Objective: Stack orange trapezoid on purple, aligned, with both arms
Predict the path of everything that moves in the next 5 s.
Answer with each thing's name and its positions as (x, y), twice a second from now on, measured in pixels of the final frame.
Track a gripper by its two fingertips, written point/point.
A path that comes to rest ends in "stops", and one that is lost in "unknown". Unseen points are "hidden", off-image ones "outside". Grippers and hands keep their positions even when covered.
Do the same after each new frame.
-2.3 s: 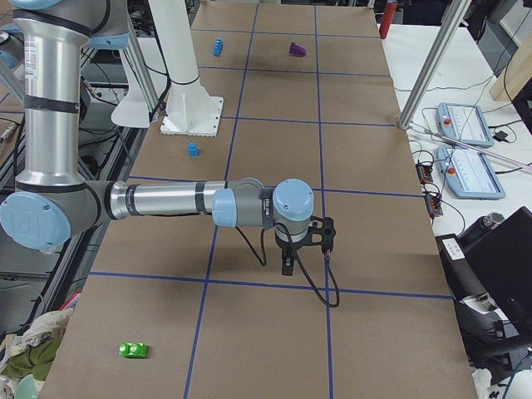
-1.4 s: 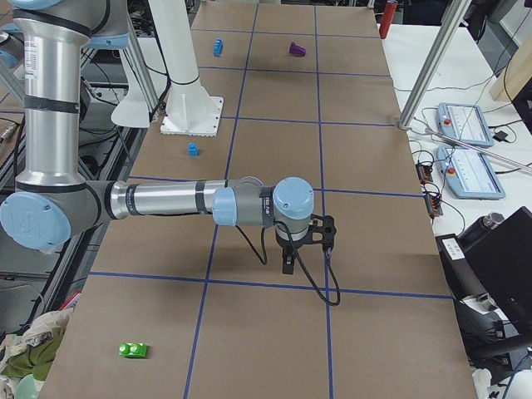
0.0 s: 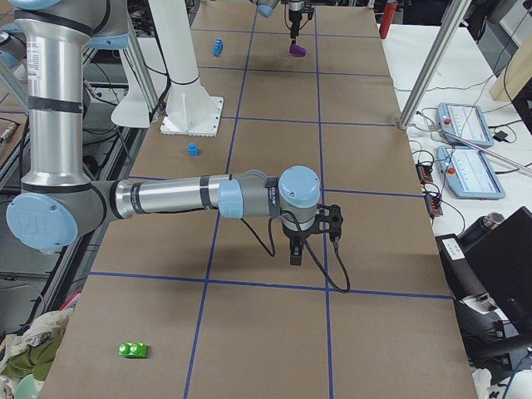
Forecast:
purple trapezoid block: (298, 50) (298, 50) (298, 50) (302, 55) (306, 66) (307, 86) (308, 105) (305, 117) stops
robot's left gripper: (297, 36)/(294, 43) (294, 45)/(291, 52) (293, 49)/(292, 53) (295, 47)/(293, 50) (301, 63)/(298, 66) (302, 87)/(298, 90) (304, 105)/(300, 108) (302, 114)/(298, 117) (300, 117)/(296, 120) (308, 111)/(298, 119) (321, 91)/(312, 99)
robot's right gripper: (297, 229)/(296, 259) (297, 229)/(296, 259) (298, 228)/(297, 257) (301, 224)/(301, 254) (301, 224)/(300, 253) (302, 224)/(301, 253) (302, 224)/(300, 253) (302, 223)/(301, 252) (302, 223)/(301, 252) (304, 221)/(302, 250) (309, 203)/(306, 230)

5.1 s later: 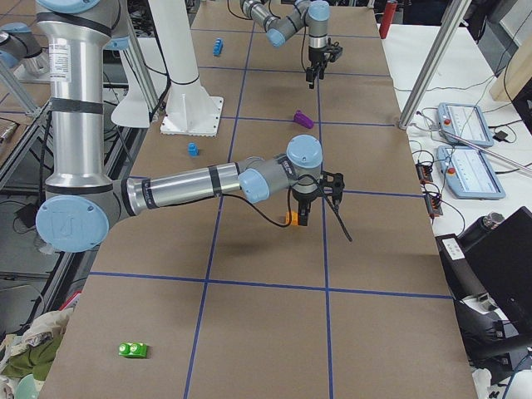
orange trapezoid block: (294, 219) (294, 219) (294, 219) (294, 219) (294, 219) (295, 214) (300, 197) (307, 166) (313, 137) (310, 125) (306, 112)
robot's left gripper: (321, 86)/(312, 94) (316, 53)/(308, 62) (314, 44)/(305, 53) (313, 44)/(305, 53) (313, 44)/(305, 53) (313, 44)/(305, 52) (314, 38)/(306, 47) (319, 23)/(311, 32) (322, 9)/(315, 18) (322, 2)/(315, 11) (322, 2)/(315, 10)
robot's right gripper: (308, 200)/(306, 226) (297, 195)/(294, 216) (292, 199)/(290, 219) (296, 204)/(294, 223) (295, 208)/(293, 227) (292, 214)/(292, 223) (296, 200)/(295, 207) (310, 162)/(308, 169) (309, 119)/(306, 125) (304, 101)/(300, 105) (305, 104)/(300, 107)

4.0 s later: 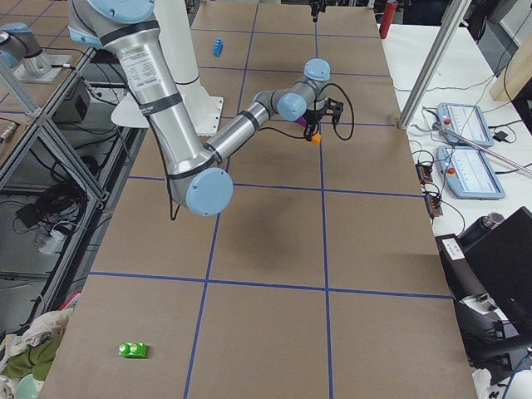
orange trapezoid block: (313, 137) (310, 125) (306, 113) stops
robot's left gripper: (322, 10)/(315, 19) (322, 2)/(315, 11) (322, 2)/(315, 10) (322, 2)/(315, 10) (323, 2)/(315, 10) stops
robot's right gripper: (309, 121)/(307, 126) (304, 101)/(300, 105) (305, 103)/(300, 106) (304, 106)/(300, 109) (304, 108)/(300, 111) (303, 108)/(299, 111) (302, 109)/(298, 113) (303, 112)/(298, 115) (303, 113)/(298, 116) (312, 99)/(302, 106) (321, 80)/(308, 90)

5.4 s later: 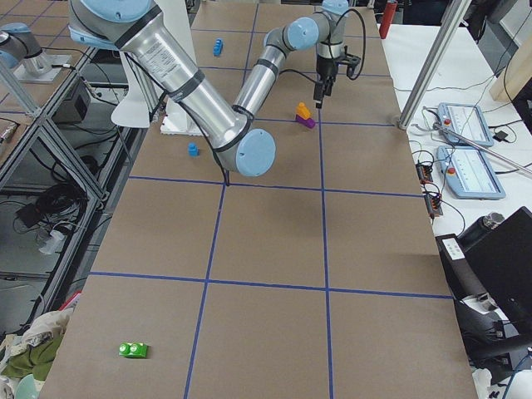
robot's right gripper: (328, 101)/(320, 113) (331, 190)/(333, 211) (298, 243)/(299, 271) (290, 247)/(291, 275) (291, 246)/(292, 274) (291, 246)/(292, 274) (292, 244)/(292, 272) (290, 241)/(288, 270) stops

